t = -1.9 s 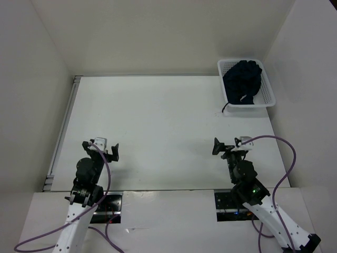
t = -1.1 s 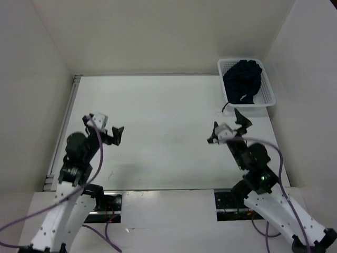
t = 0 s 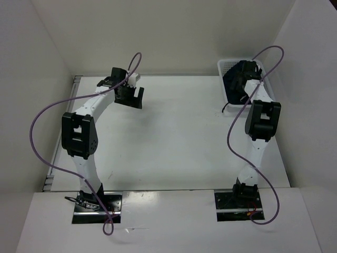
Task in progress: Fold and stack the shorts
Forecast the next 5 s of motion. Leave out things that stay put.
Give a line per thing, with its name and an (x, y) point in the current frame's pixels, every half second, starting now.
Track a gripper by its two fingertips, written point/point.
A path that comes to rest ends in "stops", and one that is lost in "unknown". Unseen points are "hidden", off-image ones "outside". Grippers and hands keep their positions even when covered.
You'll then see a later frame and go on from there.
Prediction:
navy blue shorts: (242, 82) (242, 81) (244, 66) (226, 45) (182, 72) (162, 102) (161, 108) (161, 108) (160, 104) (159, 92) (152, 73)
robot's left gripper: (127, 104)/(141, 107) (129, 103)/(143, 107) (128, 98)/(142, 102) (124, 90)/(139, 94) (92, 85)/(110, 86) (102, 115)/(118, 117) (117, 133)/(131, 136) (118, 130)/(132, 134) (133, 130)/(133, 130) (109, 88)/(109, 88) (82, 63)/(82, 63)
robot's right gripper: (235, 89)/(249, 94) (238, 93)/(238, 93) (252, 52)/(252, 52) outside outside (168, 66)/(183, 66) (179, 90)/(191, 89) (183, 93)/(191, 93) (181, 94)/(182, 94) (189, 60)/(189, 60) (196, 45)/(196, 45)

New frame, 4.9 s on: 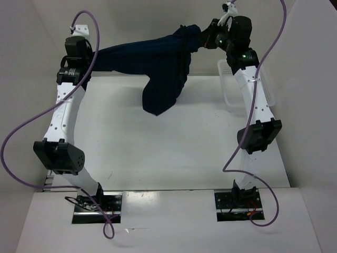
navy blue shorts: (155, 65) (145, 99) (152, 107) (160, 116) (161, 111) (163, 119) (165, 122) stops
robot's left gripper: (83, 59)/(83, 59) (97, 109)/(97, 109) (106, 97)/(106, 97) (110, 135)/(110, 135) (104, 128)/(104, 128) (112, 143)/(112, 143) (113, 147)/(113, 147) (110, 148)/(112, 148) stops
robot's right gripper: (197, 36)/(197, 36) (194, 111)/(194, 111) (191, 77)/(191, 77) (199, 127)/(199, 127) (201, 124)/(201, 124) (205, 134)/(206, 134) (203, 116)/(215, 116) (185, 132)/(192, 130) (186, 138)/(194, 135) (187, 141)/(187, 140) (173, 136)/(173, 136)

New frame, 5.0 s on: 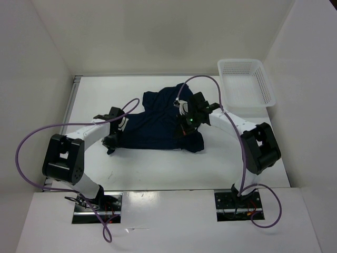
navy blue shorts: (164, 122) (164, 123) (164, 123) (163, 123) (163, 123) (163, 123) (162, 123) (162, 125) (164, 137) (165, 140) (165, 140)
robot's left gripper: (110, 148)/(112, 149) (110, 149)/(112, 149) (110, 149)/(112, 150) (108, 148)/(110, 149) (108, 148)/(109, 148) (109, 147)/(109, 147) (108, 148)/(108, 148) (100, 149)/(100, 149) (98, 161)/(103, 164) (97, 122)/(113, 124) (114, 128)/(125, 130)
robot's right gripper: (174, 138)/(174, 138) (173, 118)/(174, 118) (170, 118)/(182, 112) (199, 138)/(211, 130) (193, 148)/(202, 140) (194, 150)/(204, 144) (194, 147)/(194, 147) (200, 141)/(200, 141) (209, 160)/(209, 160) (209, 159)/(215, 154) (211, 158)/(216, 154)

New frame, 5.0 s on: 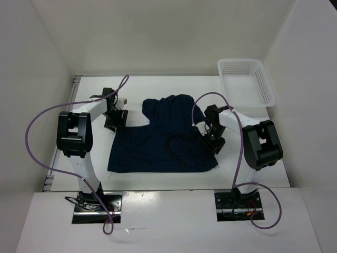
navy blue shorts: (165, 140) (165, 140) (164, 140) (164, 140) (164, 140) (164, 140) (164, 140) (163, 142) (160, 148) stops
robot's left gripper: (116, 131)/(125, 131) (120, 131)/(120, 131) (112, 129)/(115, 130) (107, 114)/(121, 115) (128, 103)/(142, 107) (131, 103)/(144, 108) (127, 107)/(141, 112) (118, 111)/(133, 115) (111, 111)/(125, 112) (133, 94)/(147, 98) (153, 103)/(166, 110)
robot's right gripper: (211, 158)/(216, 154) (214, 158)/(214, 158) (214, 158)/(214, 158) (205, 136)/(214, 126) (178, 95)/(191, 90) (179, 98)/(193, 97) (180, 101)/(182, 101) (172, 103)/(173, 102) (155, 139)/(157, 131) (160, 124)/(168, 109) (182, 114)/(195, 109)

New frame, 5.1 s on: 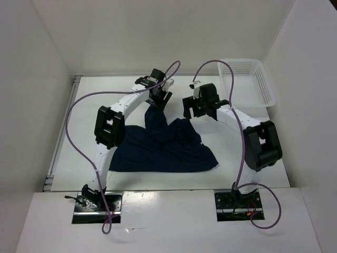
navy blue shorts: (160, 147) (160, 147) (159, 144) (156, 139) (155, 142) stops
robot's left gripper: (154, 105)/(164, 110) (159, 115)/(162, 116) (155, 114)/(155, 114) (132, 100)/(132, 100) (127, 136)/(132, 137) (136, 98)/(144, 101) (136, 119)/(139, 120) (121, 124)/(127, 125) (122, 123)/(130, 125) (114, 119)/(123, 122) (115, 122)/(124, 123)
robot's right gripper: (184, 115)/(197, 111) (179, 121)/(188, 118) (185, 120)/(185, 120) (192, 111)/(192, 111) (188, 121)/(188, 121) (190, 123)/(190, 123) stops

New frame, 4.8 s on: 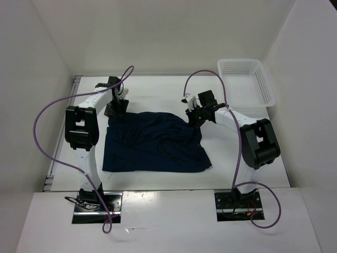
navy blue shorts: (153, 143) (153, 143) (152, 137) (148, 116) (150, 130) (148, 135) (144, 141) (145, 145) stops
robot's left gripper: (113, 119)/(123, 121) (120, 122)/(120, 122) (116, 97)/(116, 97) (110, 79)/(110, 79) (105, 114)/(105, 114) (100, 116)/(100, 116) (98, 138)/(98, 138) (96, 148)/(107, 149) (103, 127)/(115, 127) (107, 132)/(117, 132) (114, 133)/(114, 133)
robot's right gripper: (190, 125)/(190, 125) (190, 125)/(190, 125) (191, 108)/(191, 108) (196, 95)/(196, 95) (194, 111)/(194, 111) (191, 111)/(191, 111) (185, 151)/(185, 150) (190, 155)/(192, 143) (182, 130)/(186, 126) (179, 136)/(184, 133) (181, 133)/(181, 133)

